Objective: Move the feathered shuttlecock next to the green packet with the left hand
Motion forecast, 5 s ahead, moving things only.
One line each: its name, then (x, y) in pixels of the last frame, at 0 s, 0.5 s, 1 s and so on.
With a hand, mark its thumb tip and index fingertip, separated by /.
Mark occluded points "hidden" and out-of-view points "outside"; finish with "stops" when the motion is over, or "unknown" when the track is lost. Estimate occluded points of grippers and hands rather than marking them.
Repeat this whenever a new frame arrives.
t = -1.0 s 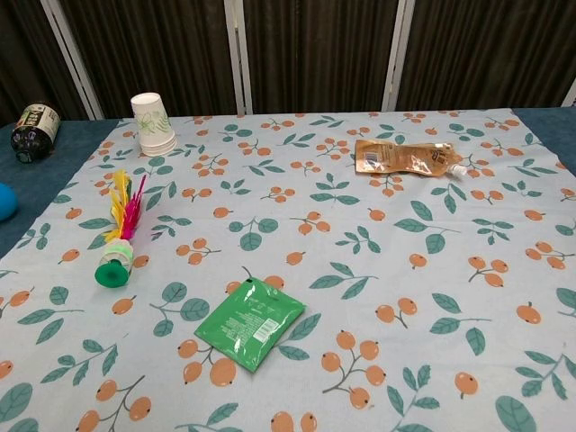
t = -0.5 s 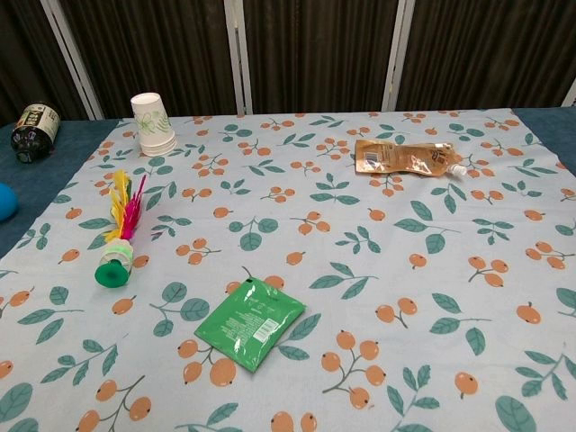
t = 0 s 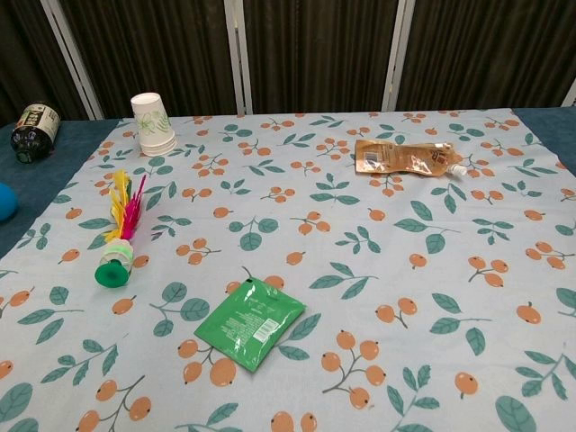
feathered shuttlecock: (120, 232) (120, 232) (120, 232) (120, 232) (120, 232) (120, 232) (119, 232) (116, 225) (129, 182) (160, 150) (188, 164)
left robot hand: outside (51, 185)/(75, 158) (93, 184)/(112, 165) (106, 189)/(122, 172) (112, 190)/(122, 178) (115, 186)/(120, 183) (116, 187)/(119, 185) (111, 175)/(114, 172) (113, 137)/(116, 132) (136, 112)/(139, 108) (173, 118)/(176, 114)

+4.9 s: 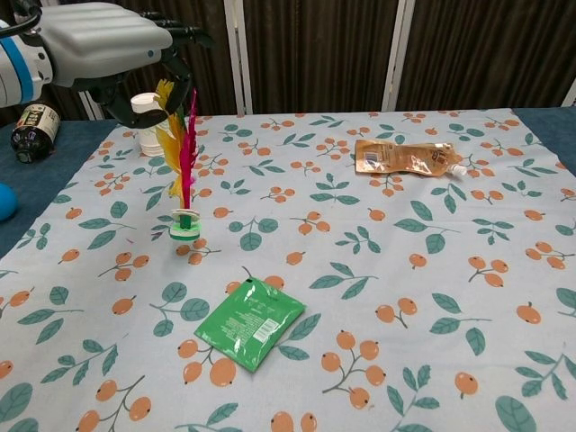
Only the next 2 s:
feathered shuttlecock: (181, 161) (217, 177) (221, 193) (205, 214) (205, 214)
left robot hand: (167, 114)/(170, 111) (197, 133)/(201, 130) (207, 156)/(212, 152) (188, 141)/(239, 78) (42, 162)/(97, 32)

